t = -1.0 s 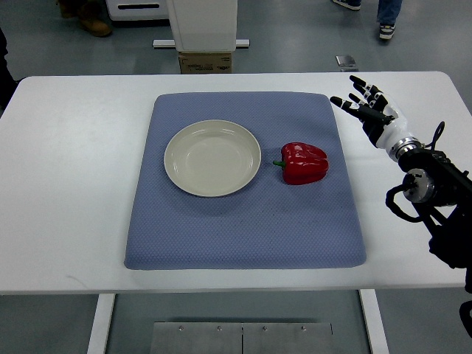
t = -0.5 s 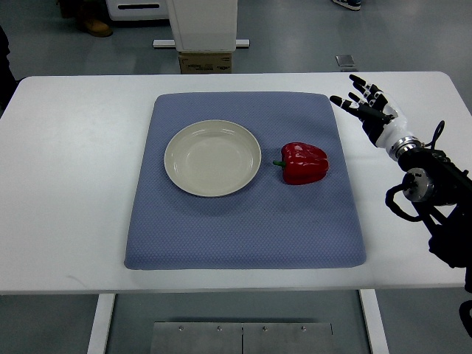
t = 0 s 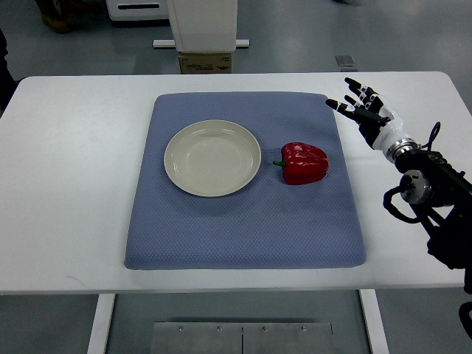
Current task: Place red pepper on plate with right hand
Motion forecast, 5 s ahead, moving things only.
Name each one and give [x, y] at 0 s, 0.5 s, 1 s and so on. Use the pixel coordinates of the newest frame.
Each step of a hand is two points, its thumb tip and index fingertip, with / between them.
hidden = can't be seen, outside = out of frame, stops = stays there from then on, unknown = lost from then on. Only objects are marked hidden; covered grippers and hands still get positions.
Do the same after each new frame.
five-fingered robot hand: [327, 102]/[345, 79] [327, 99]/[346, 76] [327, 96]/[346, 73] [322, 96]/[340, 70] [306, 111]/[312, 73] [299, 135]/[290, 90] [299, 159]/[279, 113] [301, 177]/[276, 133] [305, 184]/[282, 142] [304, 186]/[283, 145] [302, 177]/[285, 140]

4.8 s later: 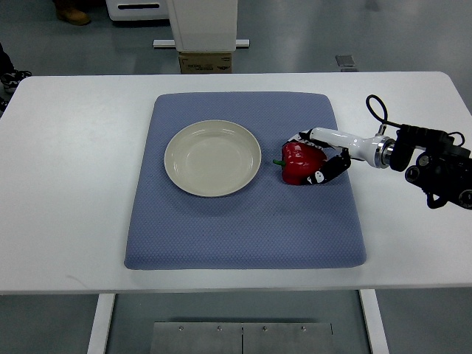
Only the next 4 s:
red bell pepper: [303, 163] [301, 152] [252, 138] [215, 129] [215, 137] [218, 147] [225, 153] stops
five-fingered robot hand: [303, 181]/[285, 145] [300, 170]/[284, 132] [252, 157]/[234, 119] [214, 148]/[196, 109] [214, 156]/[196, 117] [217, 166]/[201, 126] [222, 174]/[205, 132] [234, 156]/[219, 112] [257, 110]/[259, 68]

